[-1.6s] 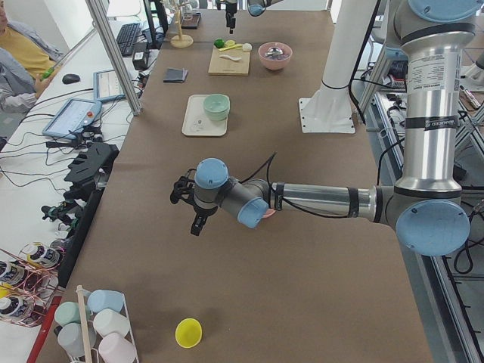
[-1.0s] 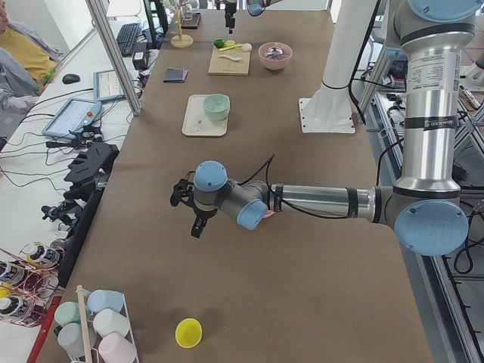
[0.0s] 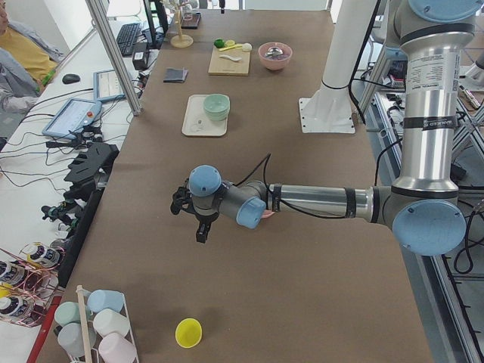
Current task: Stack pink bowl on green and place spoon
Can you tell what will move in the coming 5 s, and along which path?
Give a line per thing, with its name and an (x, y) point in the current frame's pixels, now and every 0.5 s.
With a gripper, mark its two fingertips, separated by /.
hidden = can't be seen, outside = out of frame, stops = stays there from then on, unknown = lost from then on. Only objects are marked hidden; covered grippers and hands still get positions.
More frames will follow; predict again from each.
robot's left gripper: (204, 238)/(212, 215) (207, 245)/(213, 221) (205, 242)/(211, 218) (204, 235)/(211, 211) (210, 223)/(215, 201) (226, 223)/(232, 203) (243, 220)/(249, 203) (250, 217)/(252, 210) (243, 187)/(244, 186) (219, 127)/(219, 126) (217, 103)/(217, 103)
robot's right gripper: (222, 13)/(221, 7) (223, 12)/(221, 7) (224, 13)/(222, 8) (224, 18)/(222, 13) (224, 24)/(222, 19) (227, 32)/(225, 26) (228, 40)/(226, 34) (227, 42)/(225, 36) (225, 43)/(224, 37) (226, 49)/(225, 42) (227, 52)/(228, 46)

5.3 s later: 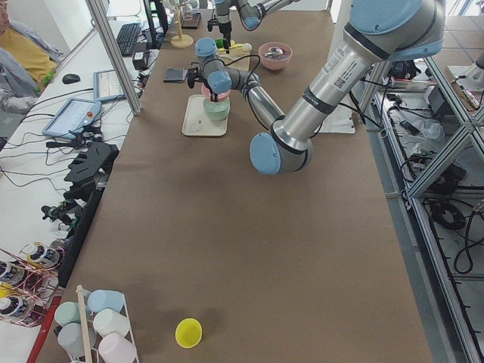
small pink bowl: (216, 92) (216, 97) (217, 102) hidden hidden hidden hidden hidden hidden hidden (217, 103)
white spoon: (231, 57) (231, 57) (231, 57) (226, 61) (221, 66) (215, 70) (213, 80) (212, 90) (211, 100) stops
robot's left gripper: (216, 102)/(216, 101) (216, 102)/(216, 101) (213, 106)/(213, 94) (212, 107)/(212, 92) (212, 110)/(213, 94) (211, 135)/(215, 118) (211, 152)/(216, 135) (210, 150)/(215, 133) (209, 155)/(214, 138) (208, 181)/(215, 162) (204, 213)/(211, 191)
robot's right gripper: (228, 53)/(229, 47) (229, 55)/(230, 49) (229, 59)/(231, 53) (229, 60)/(230, 58) (224, 58)/(225, 57) (215, 72)/(216, 71) (210, 93)/(211, 92) (208, 98)/(211, 95) (207, 77)/(213, 71) (209, 45)/(212, 39) (219, 20)/(218, 14)

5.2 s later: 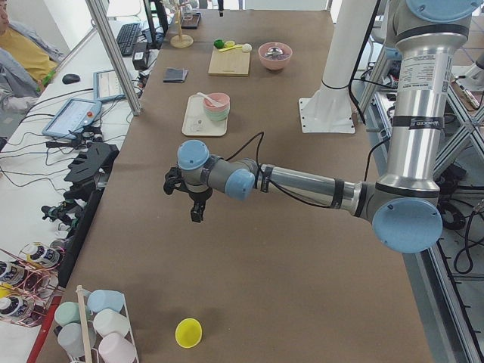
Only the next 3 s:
robot's left gripper: (201, 218)/(208, 196) (200, 232)/(208, 208) (211, 245)/(218, 221) stops

